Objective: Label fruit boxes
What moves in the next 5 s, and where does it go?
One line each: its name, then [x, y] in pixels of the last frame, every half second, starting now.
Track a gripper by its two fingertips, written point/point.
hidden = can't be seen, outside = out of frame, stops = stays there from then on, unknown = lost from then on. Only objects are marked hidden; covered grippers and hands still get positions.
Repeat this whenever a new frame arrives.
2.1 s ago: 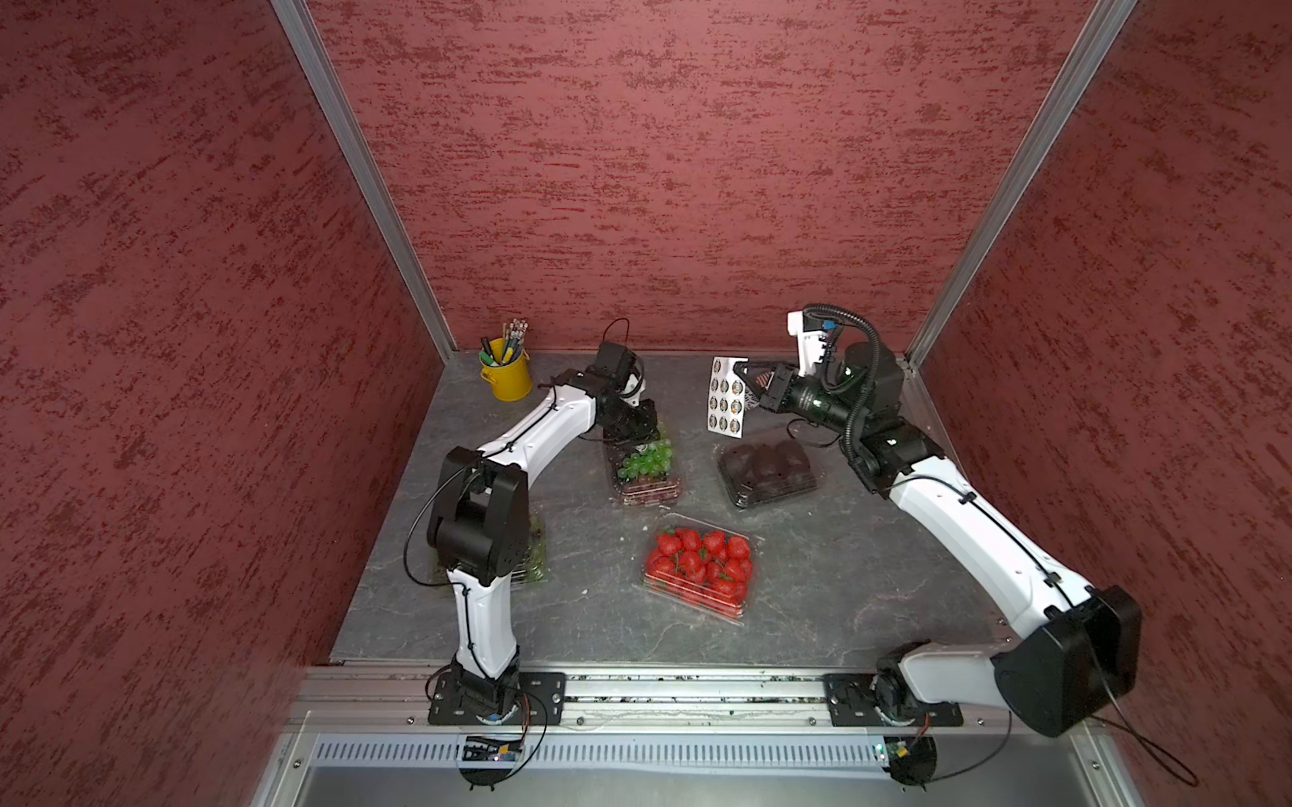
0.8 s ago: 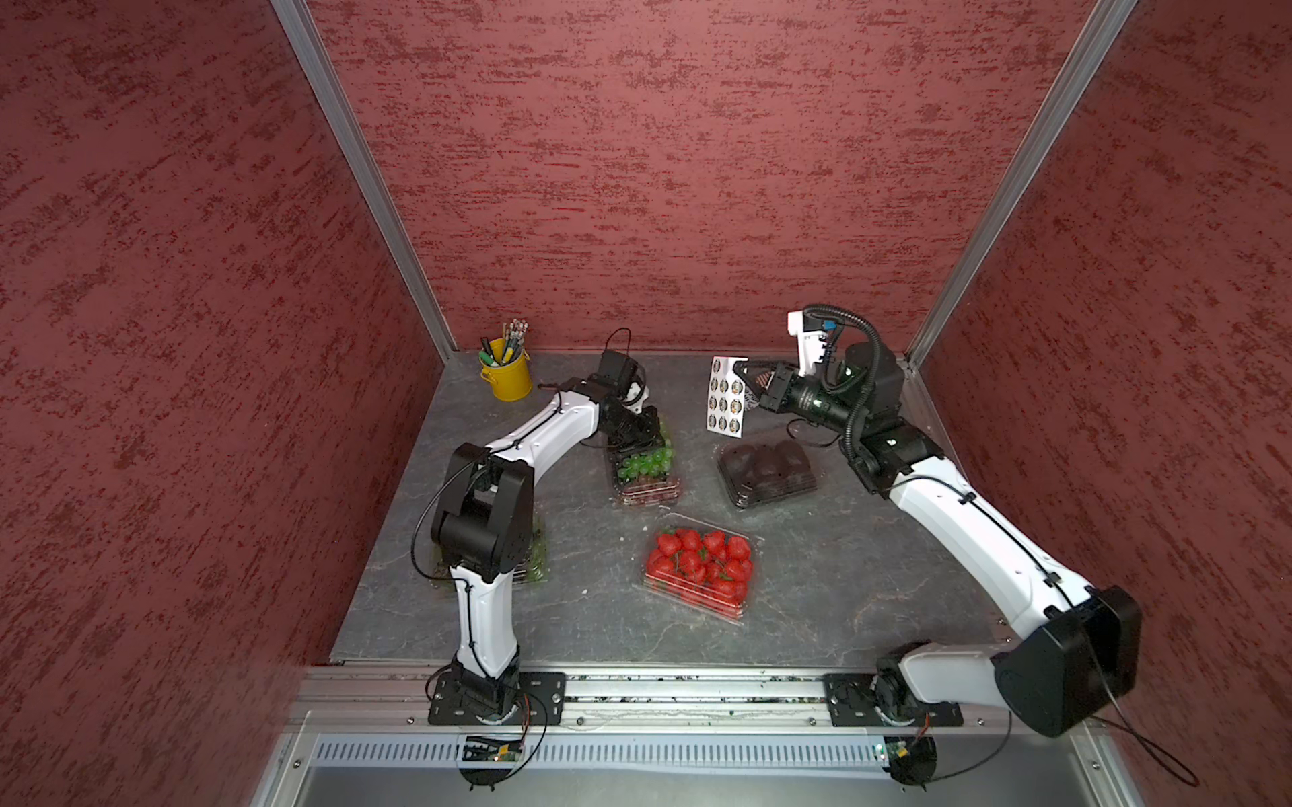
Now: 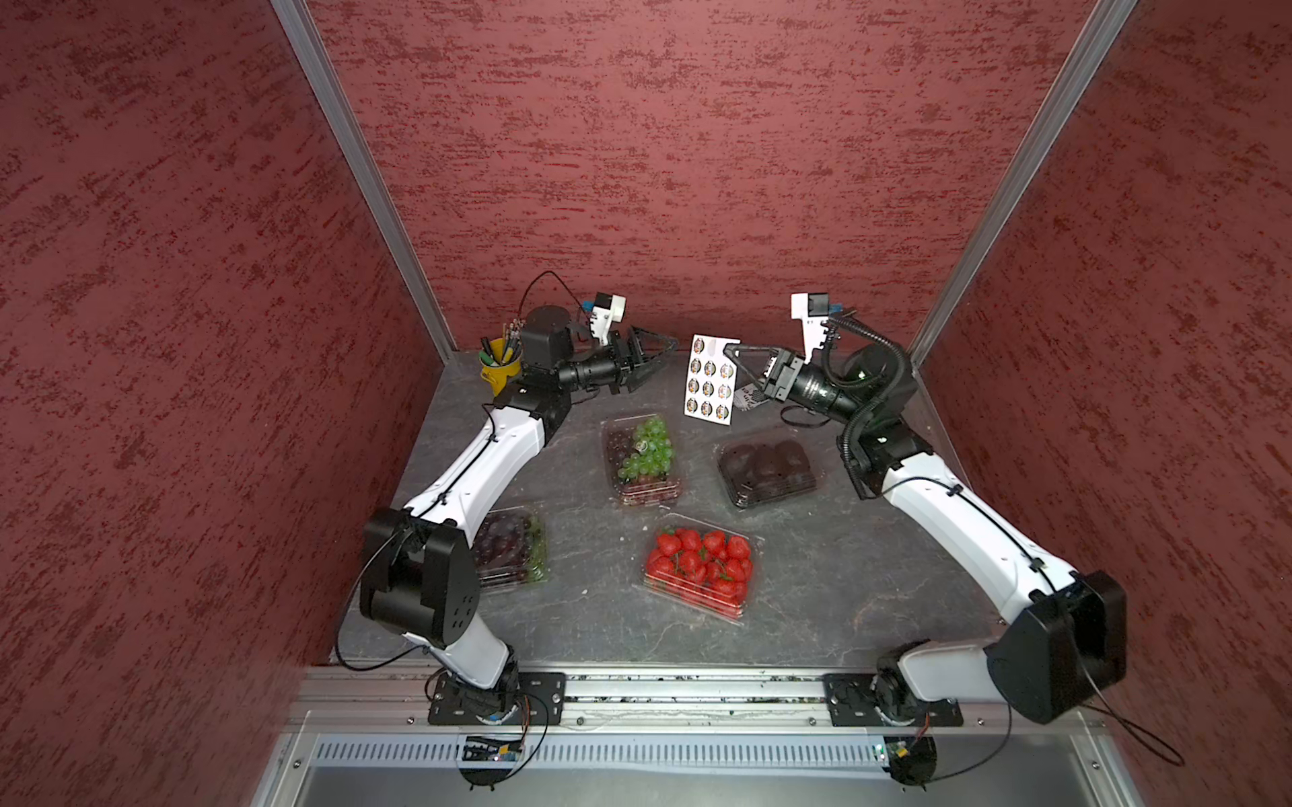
robot's left gripper: [668, 359]/[677, 343] [680, 350]/[683, 338] [700, 355]/[700, 351] [702, 357]/[703, 350] [696, 358]/[698, 349] [707, 357]/[707, 355] [699, 348]/[699, 348] [706, 347]/[706, 347] [712, 346]/[712, 346] stops

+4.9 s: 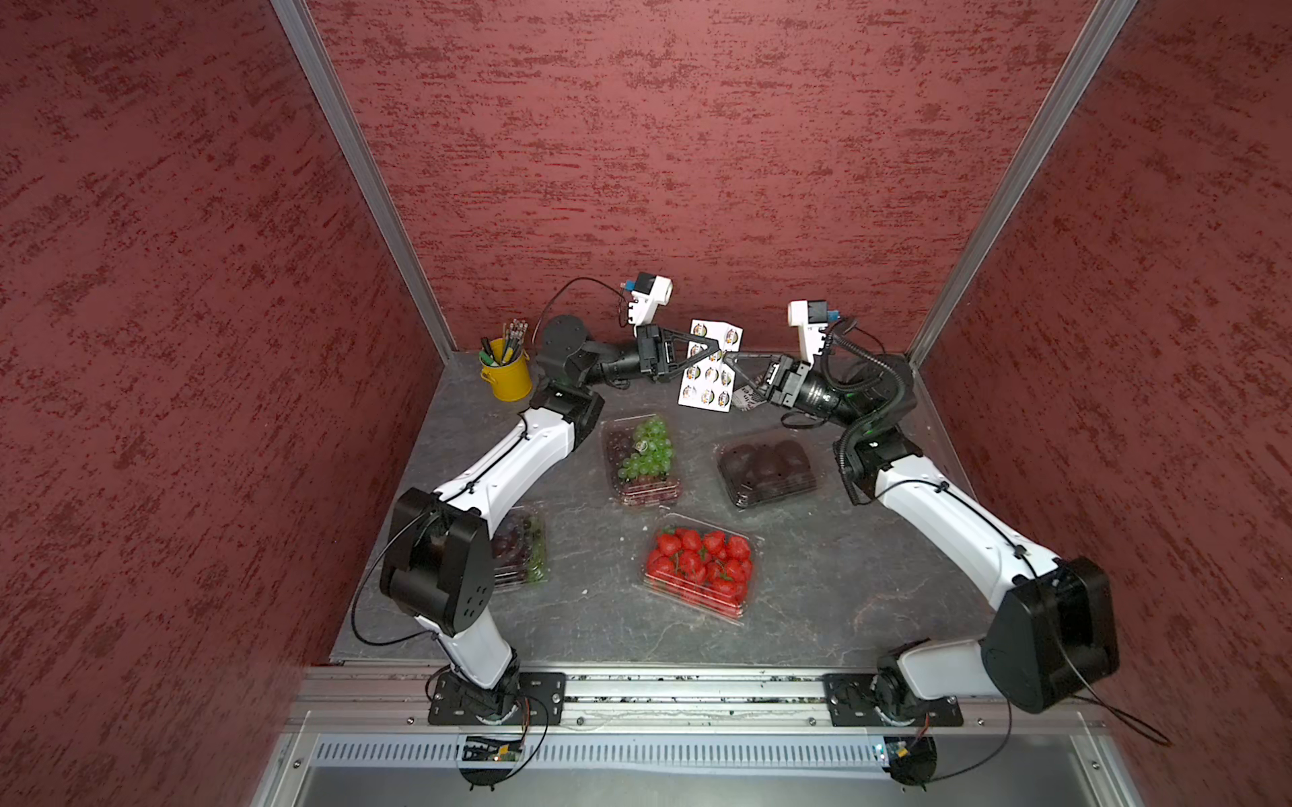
robot's left gripper: [718, 347]/[718, 347] [718, 348]/[718, 348] [722, 349]/[722, 349] [726, 349]/[726, 349] [725, 349]/[725, 349] [680, 353]/[684, 344] [706, 365]/[713, 359] [701, 365]/[711, 359] [703, 365]/[712, 360] [704, 366]/[709, 363] [696, 363]/[700, 360]

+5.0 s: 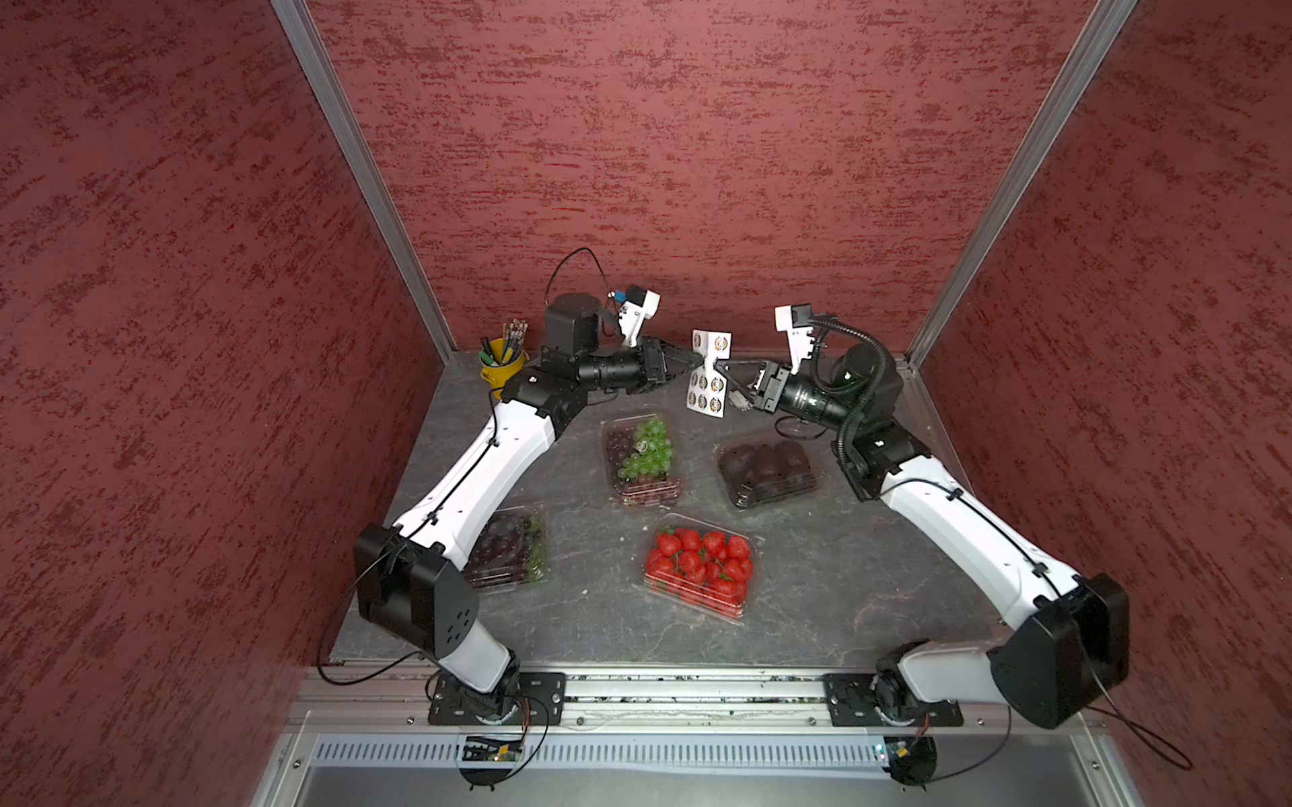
robot's left gripper: [696, 363]/[700, 360] [689, 361]/[698, 356] [700, 362]/[709, 358] [702, 367]/[710, 364] [700, 366]/[706, 363] [705, 362]/[705, 362] [692, 356]/[692, 356] [680, 354]/[680, 354] [678, 361]/[689, 354] [675, 360]/[684, 350] [667, 357]/[676, 348]

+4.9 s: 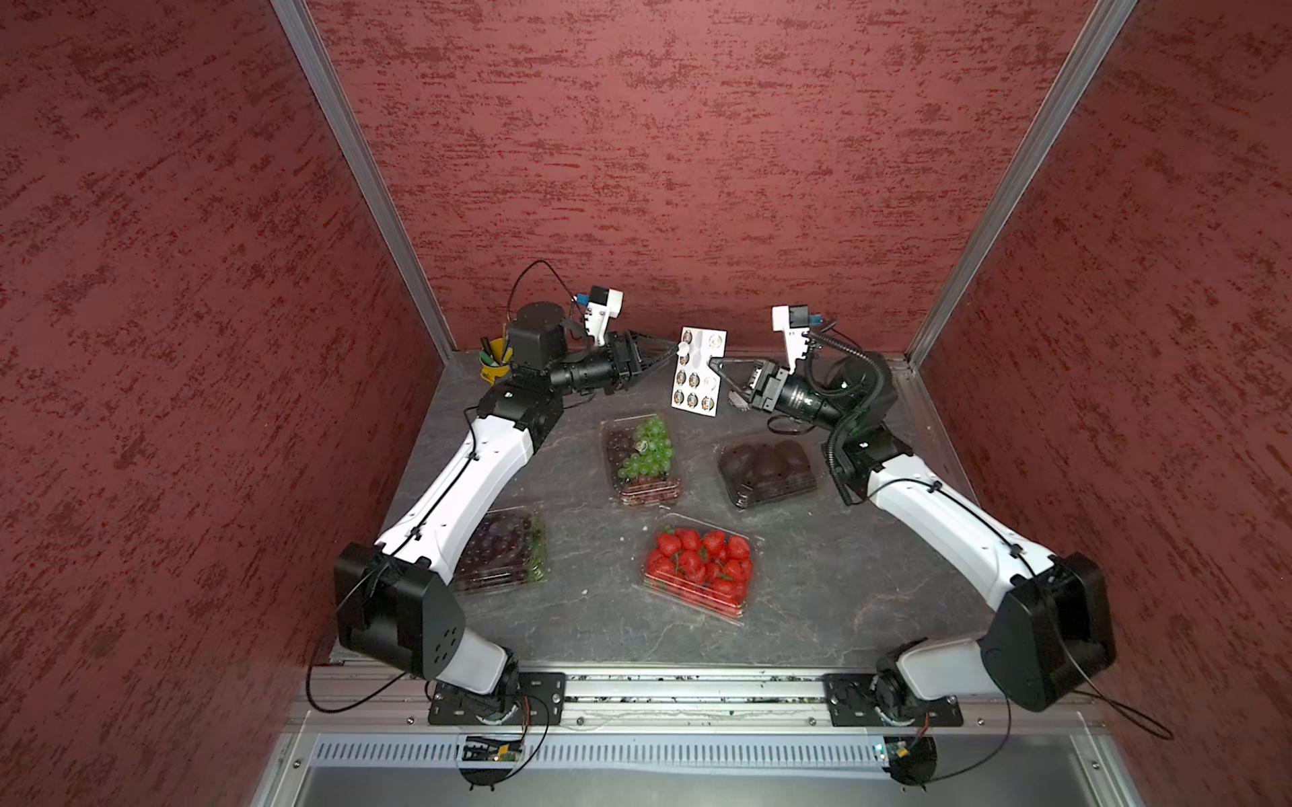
white sticker sheet: [698, 371] [701, 377] [702, 381] [701, 385] [711, 393] [721, 400] stops
small round sticker: [676, 353] [672, 357] [652, 363] [644, 365] hidden hidden hidden hidden hidden hidden hidden
robot's left gripper: [667, 357]/[676, 347] [659, 363]/[664, 357] [653, 362]/[653, 362] [646, 362]/[646, 362] [645, 416]/[655, 411] [661, 469]/[678, 475] [656, 475]/[673, 483] stops
robot's right gripper: [712, 360]/[712, 360] [713, 367]/[713, 367] [715, 371]/[715, 371] [712, 375]/[712, 375] [716, 393]/[716, 393] [734, 393]/[734, 393] stops

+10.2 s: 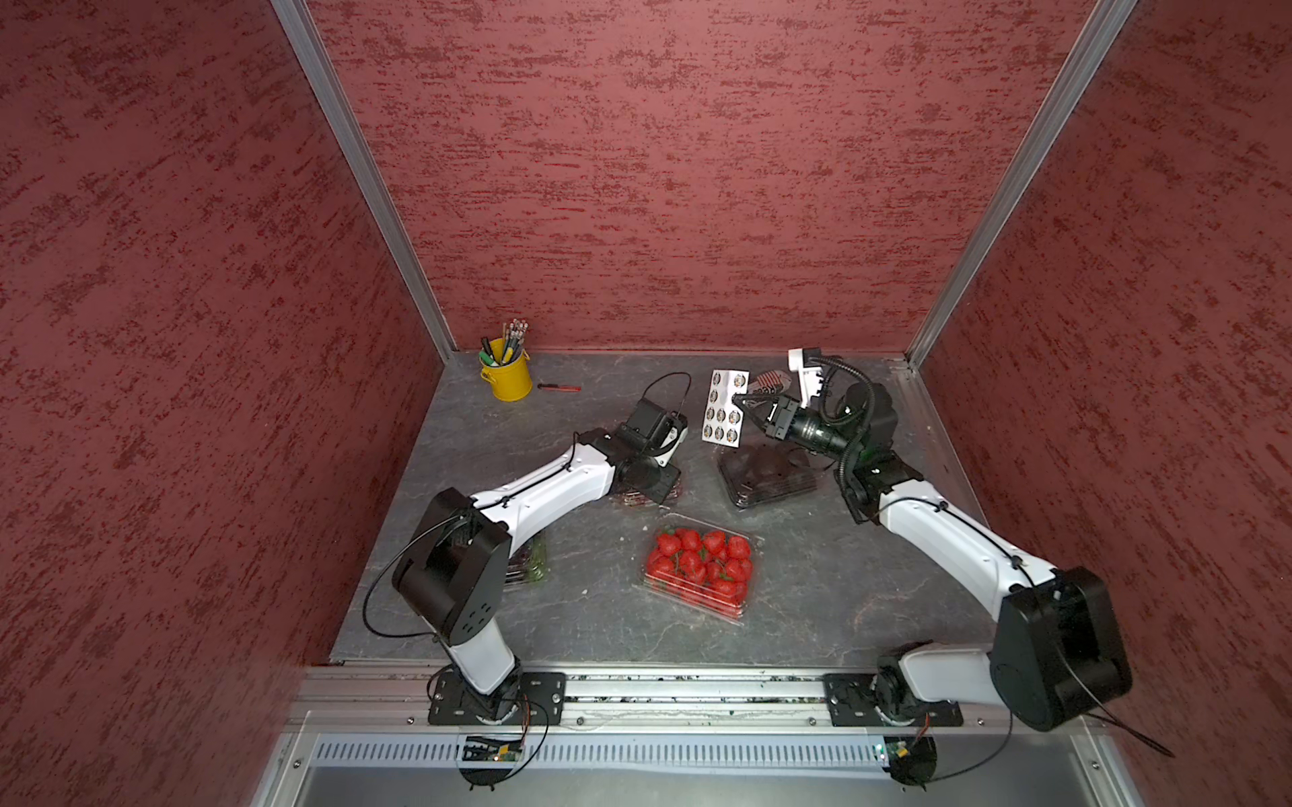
white sticker sheet: [725, 408] [725, 409] [739, 412] [797, 416] [838, 425] [842, 434] stops
robot's left gripper: [661, 479]/[661, 480] [654, 471]/[655, 471] [671, 461]/[671, 461] [725, 453]/[725, 453] [760, 454]/[761, 454] [768, 457]/[768, 457] [767, 461]/[768, 461] [765, 462]/[776, 469] [772, 467]/[782, 472] [771, 447]/[772, 448] [771, 459]/[772, 459]
robot's right gripper: [736, 398]/[736, 398] [735, 400]/[735, 400] [745, 404]/[745, 404] [811, 408]/[811, 408] [848, 420]/[848, 420] [852, 427]/[852, 427] stops

